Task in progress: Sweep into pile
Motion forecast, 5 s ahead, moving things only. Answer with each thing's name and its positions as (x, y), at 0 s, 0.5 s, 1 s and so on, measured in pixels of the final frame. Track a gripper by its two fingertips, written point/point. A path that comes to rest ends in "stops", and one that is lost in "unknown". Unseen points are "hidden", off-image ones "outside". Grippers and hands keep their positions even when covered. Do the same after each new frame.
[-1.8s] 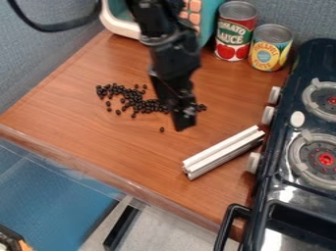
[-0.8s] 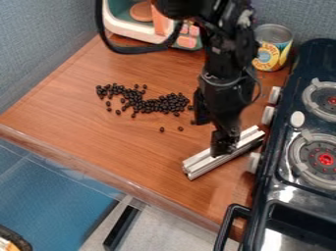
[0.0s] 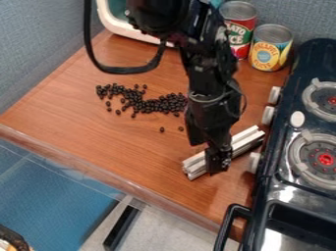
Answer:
silver aluminum bar: (224, 152) (223, 151) (220, 142) (216, 133) (199, 125) (177, 116) (154, 109) (129, 104) (110, 101) (117, 101) (171, 97)
black beans: (145, 101) (145, 101) (145, 101) (145, 101) (142, 100) (138, 98) (130, 95) (115, 91) (106, 88) stops
black robot gripper: (196, 144)/(214, 172) (198, 154)/(211, 172) (198, 145)/(210, 161) (198, 135)/(208, 150) (182, 127)/(192, 142) (162, 120)/(173, 134) (139, 114)/(151, 127) (112, 110)/(127, 122) (92, 108)/(109, 119) (98, 107)/(115, 119) (153, 105)/(170, 116)

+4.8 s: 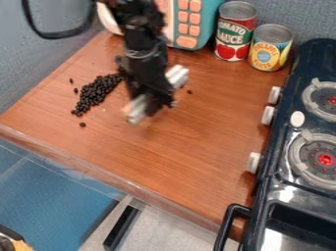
silver aluminum bar: (156, 95) (192, 101) (190, 90) (167, 89) (144, 87) (123, 87) (112, 85) (135, 72) (145, 74) (137, 80) (126, 83)
black beans: (104, 89) (104, 89) (104, 89) (103, 89) (101, 89) (99, 90) (98, 91) (98, 91) (98, 91) (97, 91) (94, 92)
black robot gripper: (136, 102)/(153, 115) (178, 109)/(197, 119) (178, 103)/(197, 108) (156, 102)/(175, 105) (134, 101)/(154, 101) (115, 103)/(135, 101) (104, 102)/(125, 99) (127, 88)/(147, 86) (137, 90)/(157, 88) (129, 95)/(148, 92) (119, 99)/(138, 96)

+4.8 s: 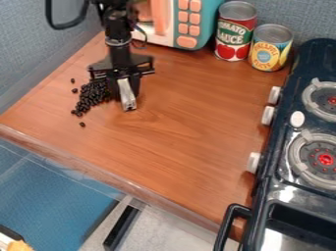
silver aluminum bar: (123, 84) (131, 82) (139, 79) (143, 80) (127, 94) (112, 107) (100, 113) (99, 104) (131, 78) (180, 102) (209, 116)
black beans: (95, 92) (92, 93) (89, 94) (86, 95) hidden hidden hidden hidden (86, 95) stops
black robot gripper: (116, 100)/(135, 96) (123, 97)/(143, 95) (130, 93)/(150, 94) (132, 93)/(152, 96) (114, 103)/(131, 111) (96, 114)/(110, 126) (83, 118)/(95, 132) (82, 109)/(94, 123) (113, 85)/(125, 100) (162, 107)/(175, 121) (191, 121)/(206, 134)

